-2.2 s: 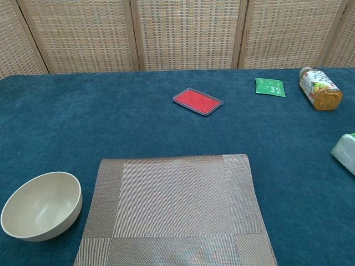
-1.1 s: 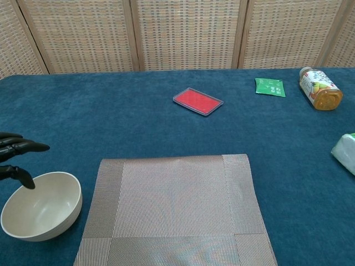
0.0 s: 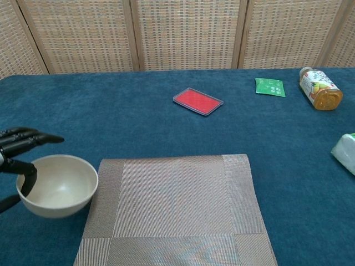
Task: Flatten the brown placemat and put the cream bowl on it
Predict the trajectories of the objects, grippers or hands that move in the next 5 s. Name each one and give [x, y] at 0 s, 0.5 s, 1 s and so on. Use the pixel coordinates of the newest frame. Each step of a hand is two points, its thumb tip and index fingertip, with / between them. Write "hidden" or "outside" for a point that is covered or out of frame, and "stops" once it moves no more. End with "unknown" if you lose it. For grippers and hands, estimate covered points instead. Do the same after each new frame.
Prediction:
cream bowl: [58, 186] [63, 94] [79, 90] [86, 104] [83, 110] stops
left robot hand: [19, 197]/[24, 195] [37, 104]/[42, 93] [60, 97]/[63, 85] [70, 105]/[75, 76] [61, 120]/[82, 70] [55, 204]/[91, 171] [60, 257]/[92, 238] [69, 265]/[95, 255] [80, 265]/[101, 258] [86, 263]/[102, 259] [90, 259]/[101, 257]

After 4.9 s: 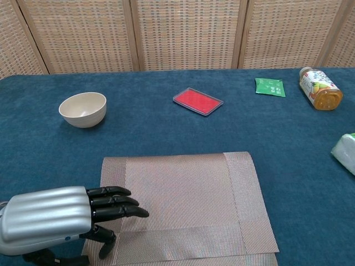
brown placemat: [179, 211] [180, 210] [183, 203] [181, 183] [180, 179] [180, 186] [180, 186] [180, 186] [180, 186] [180, 186] [171, 178]
left robot hand: [89, 260]/[101, 258] [94, 254]/[98, 254] [131, 172]/[135, 169] [142, 85]/[145, 82] [122, 75]/[124, 62] [90, 72]/[95, 22] [0, 97]/[17, 53] outside outside outside outside
right robot hand: outside outside outside outside outside outside outside [334, 224]/[267, 184] [300, 265]/[211, 229] [278, 265]/[196, 234] [248, 254]/[173, 227]

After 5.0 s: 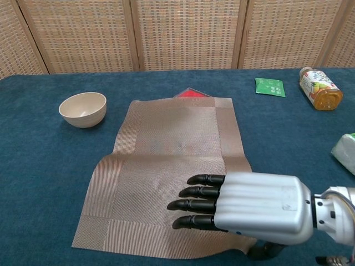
brown placemat: [171, 178] [168, 175] [190, 190] [253, 173] [268, 150] [274, 142] [274, 142] [274, 142] [274, 142] [275, 142] [277, 142]
left robot hand: outside outside outside outside outside outside [48, 116]/[82, 47] [121, 149]/[167, 101] [153, 167]/[197, 134] [171, 167]/[207, 143] [187, 160]/[214, 146]
right robot hand: [248, 254]/[173, 227] [231, 227]/[217, 229] [261, 227]/[256, 228] [322, 135]/[307, 131] [336, 91]/[316, 82] [354, 83]/[302, 49] outside outside outside outside outside

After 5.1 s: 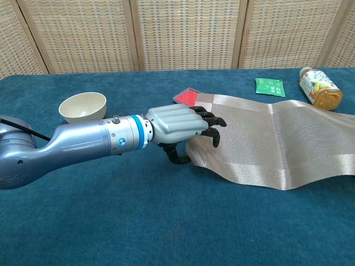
brown placemat: [278, 142] [275, 144] [275, 144] [254, 153] [217, 173] [195, 184] [175, 191] [157, 195] [150, 197] stops
left robot hand: [190, 159]/[215, 146] [188, 160]/[201, 153] [190, 155]/[200, 149] [154, 163]/[170, 156] [93, 187]/[117, 178] [61, 205]/[88, 197] [34, 219]/[64, 209] [12, 226]/[42, 217] [3, 222]/[51, 196] [19, 178]/[78, 124] [54, 128]/[85, 84]

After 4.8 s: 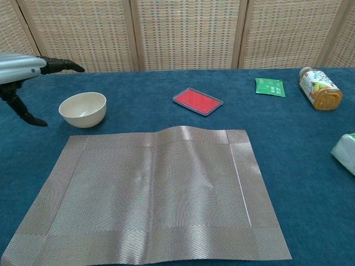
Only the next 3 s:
cream bowl: [83, 110] [83, 110] [87, 104] [111, 111] [148, 162] [154, 193] [148, 198]
left robot hand: [47, 125]/[83, 71] [66, 131]/[87, 103] [81, 122]/[79, 111] [98, 131]/[97, 120] [122, 182]/[121, 174] [125, 209]/[125, 202] [110, 204]/[166, 163]

